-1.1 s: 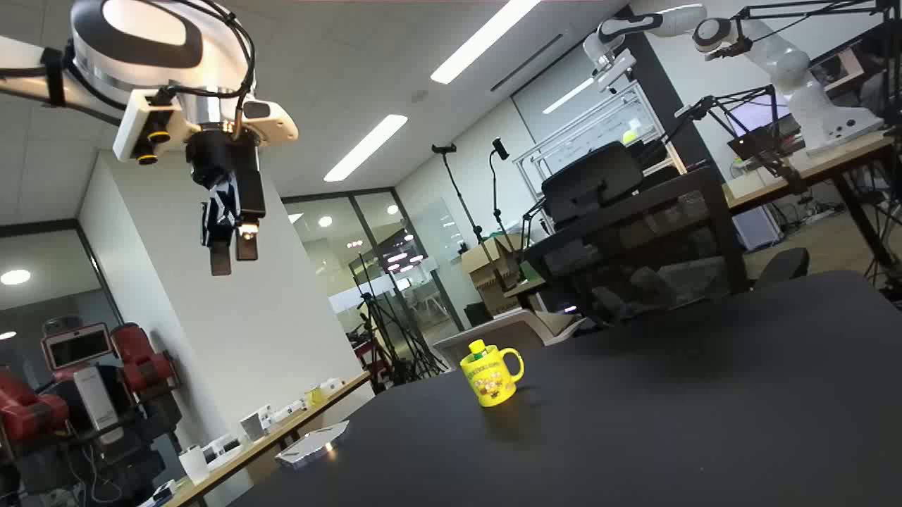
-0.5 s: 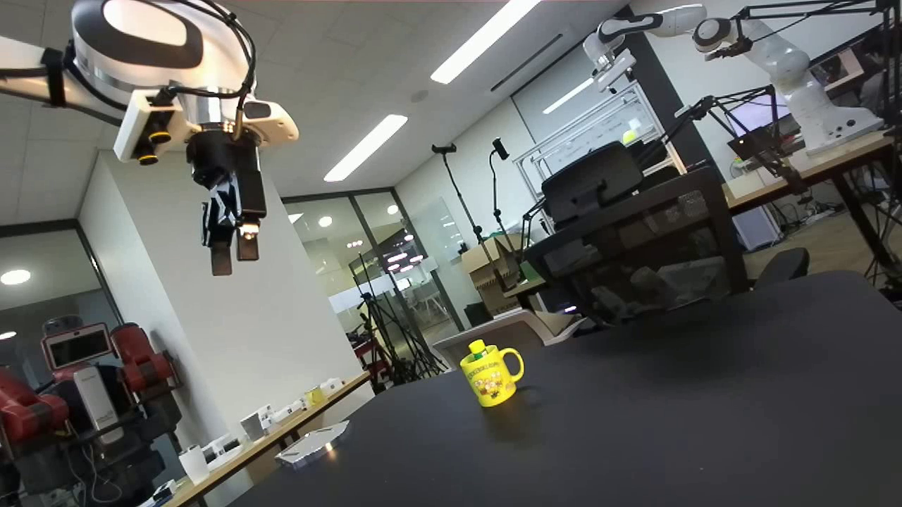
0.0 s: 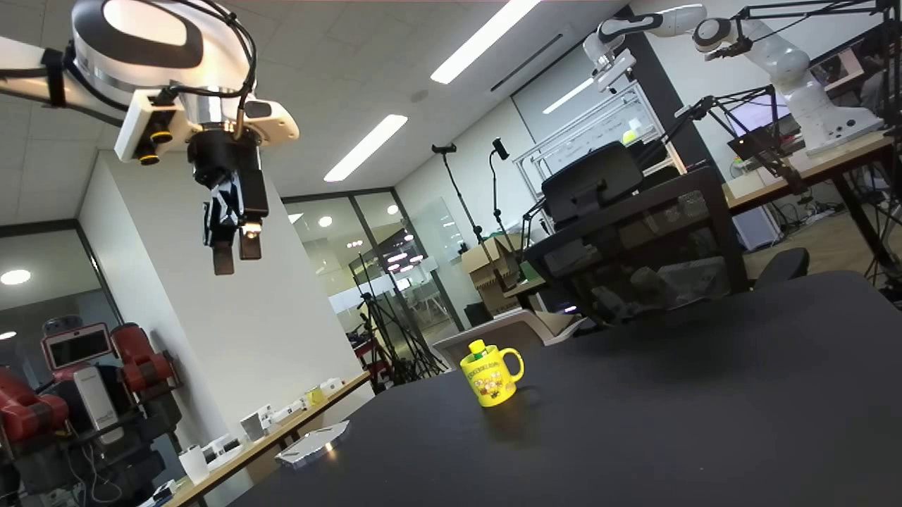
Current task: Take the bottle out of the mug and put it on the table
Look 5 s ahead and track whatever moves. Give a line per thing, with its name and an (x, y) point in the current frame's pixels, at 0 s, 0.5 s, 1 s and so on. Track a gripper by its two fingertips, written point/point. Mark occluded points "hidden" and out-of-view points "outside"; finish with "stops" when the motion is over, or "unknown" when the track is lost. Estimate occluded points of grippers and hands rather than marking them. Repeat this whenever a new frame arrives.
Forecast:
gripper: (252, 259)/(228, 274) (328, 238)/(296, 258) (427, 215)/(393, 237) (464, 230)/(433, 248) (467, 231)/(436, 249) (468, 261)/(440, 274) (487, 301)/(459, 311) (490, 328)/(462, 334) (491, 346)/(467, 350) (487, 357)/(476, 359) (482, 342)/(472, 343)

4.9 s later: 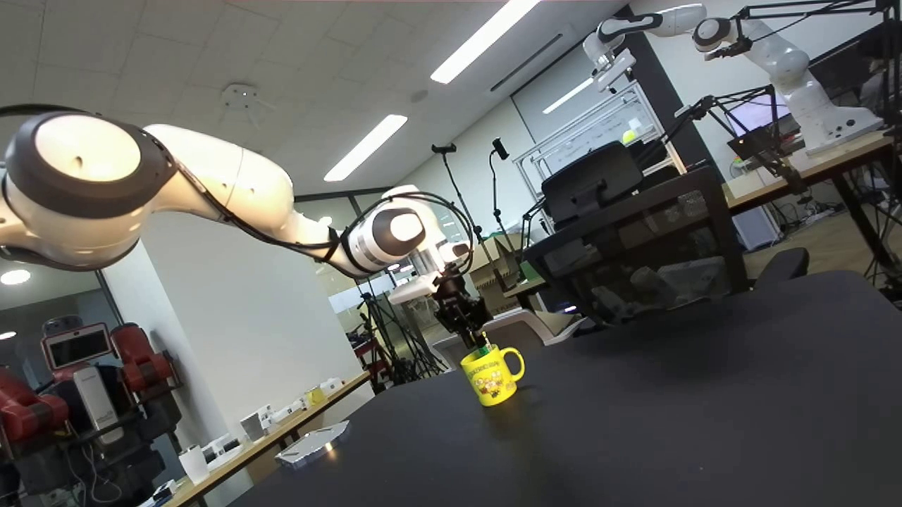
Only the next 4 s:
green and yellow glue bottle: (485, 361) (462, 315) (419, 282) (434, 336) (449, 391) (466, 444) (487, 461) (496, 469) (499, 473)
gripper: (483, 347)/(474, 348) (457, 303)/(447, 305) (413, 267)/(402, 272) (402, 316)/(390, 321) (428, 384)/(415, 388) (454, 425)/(440, 427) (476, 446)/(461, 446) (482, 449)/(466, 450) (491, 448)/(462, 450)

